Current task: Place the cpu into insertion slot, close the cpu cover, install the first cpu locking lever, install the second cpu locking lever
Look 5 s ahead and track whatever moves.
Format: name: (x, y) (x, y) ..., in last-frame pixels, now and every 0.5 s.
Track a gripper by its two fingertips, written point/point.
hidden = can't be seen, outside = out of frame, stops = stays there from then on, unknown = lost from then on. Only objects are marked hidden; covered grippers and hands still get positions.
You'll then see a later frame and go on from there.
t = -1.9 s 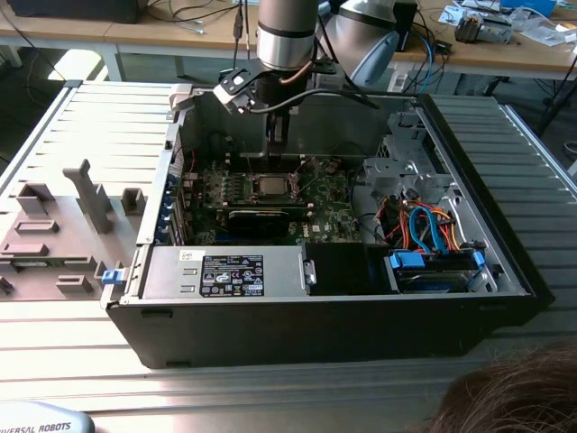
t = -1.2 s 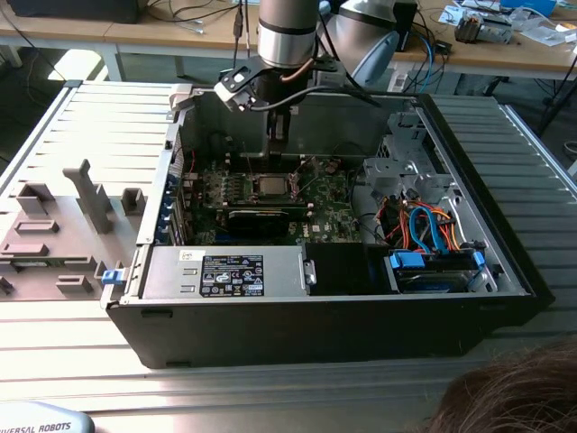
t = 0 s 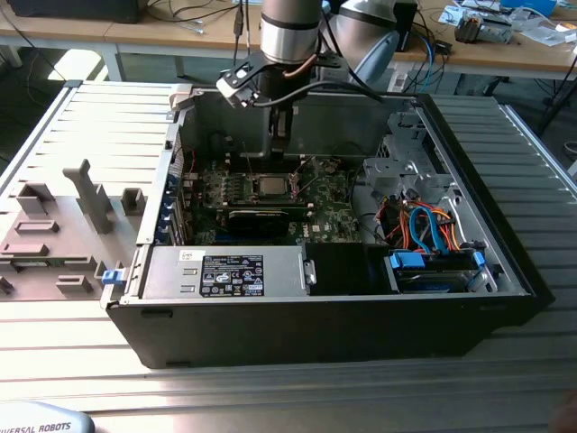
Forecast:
gripper: (277, 161)/(277, 161) (278, 159)/(278, 159) (278, 156)/(278, 156) (279, 153)/(279, 153) (279, 153)/(279, 153) (279, 153)/(279, 153) (279, 153)/(279, 153) (283, 153)/(283, 153) (288, 153)/(288, 153) (292, 153)/(292, 153) (295, 154)/(295, 153)

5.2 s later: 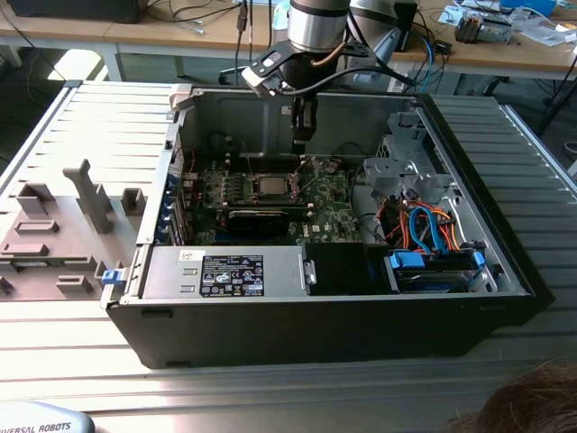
gripper: (297, 154)/(297, 153) (300, 154)/(300, 153) (301, 154)/(301, 154) (303, 154)/(303, 154) (305, 154)/(305, 154) (307, 154)/(307, 154) (309, 154)/(309, 154) (311, 154)/(311, 154) (312, 155)/(312, 154) stops

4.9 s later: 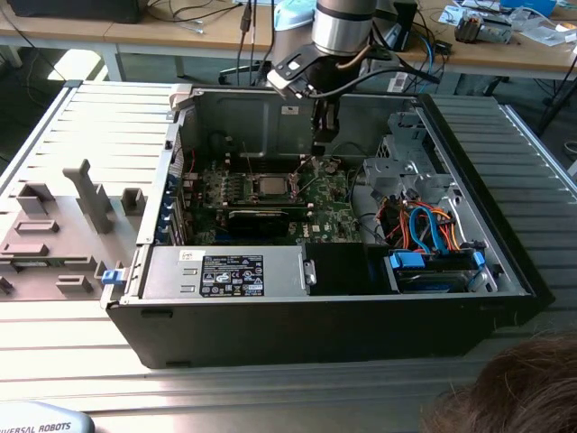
gripper: (316, 155)/(316, 155) (318, 155)/(318, 155) (320, 156)/(320, 155) (322, 156)/(322, 156) (324, 157)/(324, 157) (326, 158)/(326, 158) (329, 159)/(329, 159) (331, 161)/(331, 160) (331, 163)/(331, 163) stops

